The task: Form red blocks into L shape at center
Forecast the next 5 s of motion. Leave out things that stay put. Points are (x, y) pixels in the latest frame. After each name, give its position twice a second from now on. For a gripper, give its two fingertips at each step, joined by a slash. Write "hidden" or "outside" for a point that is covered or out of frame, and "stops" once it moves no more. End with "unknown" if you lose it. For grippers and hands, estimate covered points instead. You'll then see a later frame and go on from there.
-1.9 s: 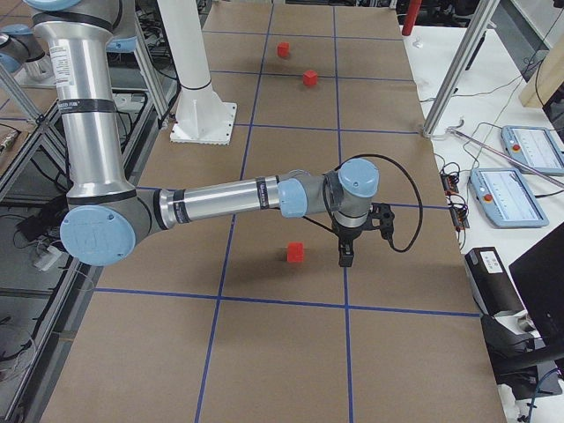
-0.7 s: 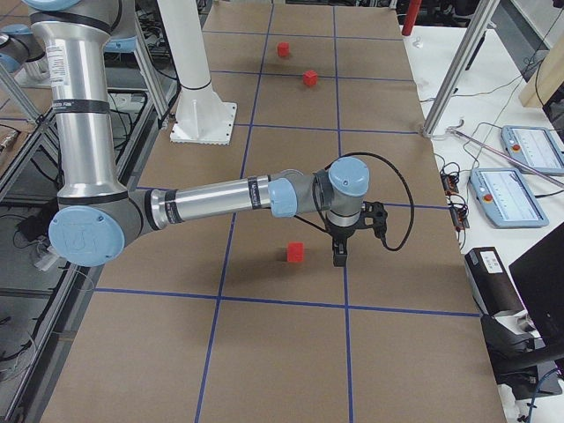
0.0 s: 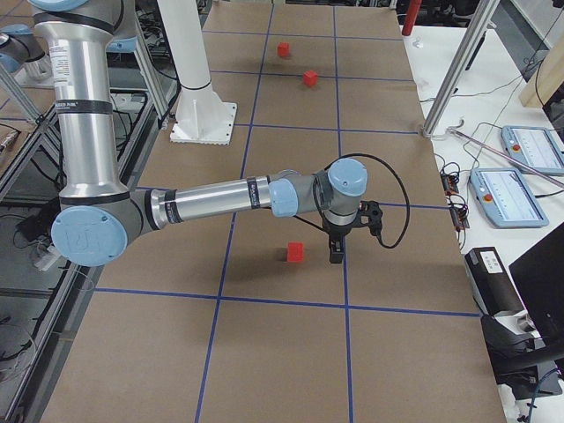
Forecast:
red cube: (295, 252) (295, 252) (295, 252) (295, 252) (298, 245) (305, 228) (311, 211) (315, 156) (321, 128) (322, 123) (319, 123)
robot's right gripper: (331, 232)/(333, 259) (314, 227)/(318, 251) (308, 231)/(310, 255) (303, 237)/(305, 261) (298, 239)/(300, 262) (295, 246)/(296, 262) (309, 211)/(310, 223) (316, 148)/(316, 158) (322, 121)/(321, 130) (322, 118)/(320, 126) (319, 119)/(318, 127)

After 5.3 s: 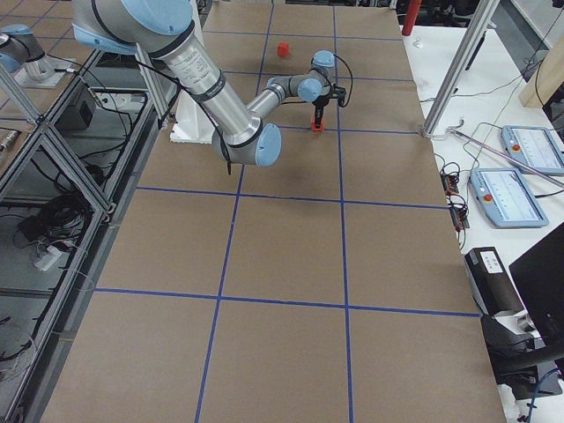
robot's left gripper: outside outside outside outside outside (318, 5)/(321, 9) (316, 33)/(321, 37) (309, 55)/(318, 61) (303, 65)/(312, 73) (303, 69)/(314, 77) (305, 72)/(313, 79)
robot's right gripper: (318, 119)/(317, 127) (318, 120)/(317, 128) (317, 121)/(317, 129) (318, 117)/(317, 129) (322, 110)/(320, 125) (330, 128)/(329, 145) (340, 155)/(341, 174) (340, 169)/(341, 188) stops

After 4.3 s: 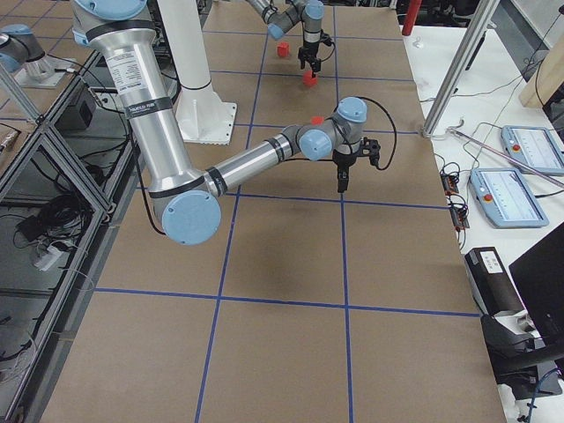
red cube: (310, 78) (315, 82) (319, 86) (324, 90) hidden hidden hidden hidden hidden hidden hidden
robot's left gripper: (303, 67)/(313, 76) (304, 71)/(313, 79) (309, 76)/(314, 81) (323, 85)/(324, 92) (336, 101)/(335, 108) (333, 110)/(333, 118) (330, 116)/(329, 123) (328, 118)/(328, 126) stops

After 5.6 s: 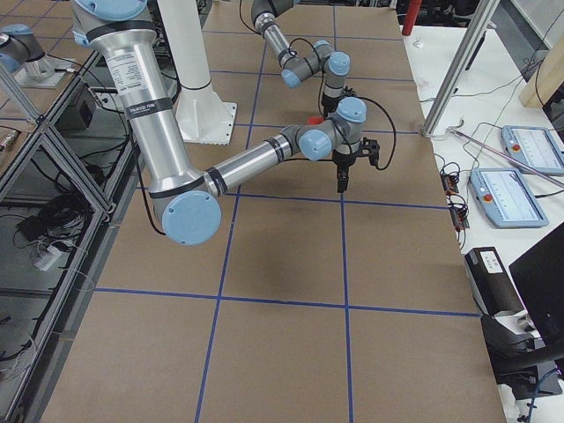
red cube: hidden (283, 49) (283, 49) (283, 49) (283, 49) (283, 49) (283, 49) (283, 49) (282, 49) (289, 50) (308, 52)
robot's left gripper: (325, 121)/(325, 128) (329, 113)/(329, 125) (327, 95)/(326, 107) (308, 60)/(305, 69) (298, 38)/(293, 47) (292, 36)/(286, 44) (290, 38)/(285, 46) (291, 41)/(285, 48) (287, 44)/(282, 49) (286, 49)/(283, 52) (310, 47)/(311, 52)

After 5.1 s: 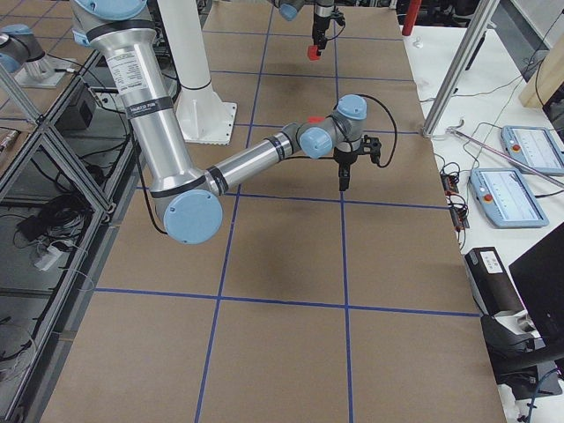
red cube: (314, 53) (318, 70) (322, 88) (327, 106) (327, 109) (327, 111) (327, 113) stops
robot's left gripper: (314, 49)/(317, 54) (322, 73)/(330, 77) (325, 92)/(336, 94) (321, 103)/(332, 104) (320, 108)/(331, 108) (321, 109)/(331, 109) stops

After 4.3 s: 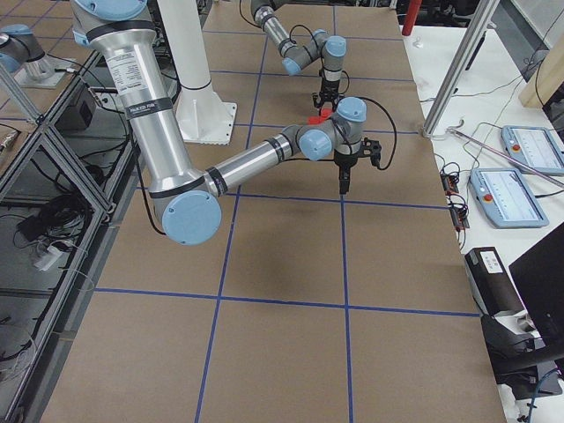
robot's left gripper: (320, 113)/(331, 113) (320, 113)/(331, 113) (320, 113)/(331, 113) (320, 113)/(331, 113) (320, 113)/(331, 113) (318, 113)/(330, 114) (314, 112)/(333, 113) (316, 105)/(335, 106) (306, 75)/(324, 78) (305, 35)/(314, 41) (315, 4)/(317, 11)
robot's right gripper: (342, 173)/(342, 193) (342, 173)/(342, 193) (342, 172)/(343, 192) (342, 172)/(343, 192) (342, 172)/(343, 192) (342, 172)/(343, 192) (342, 172)/(343, 191) (342, 172)/(343, 191) (346, 173)/(347, 193) (354, 187)/(353, 209) (342, 226)/(343, 252)

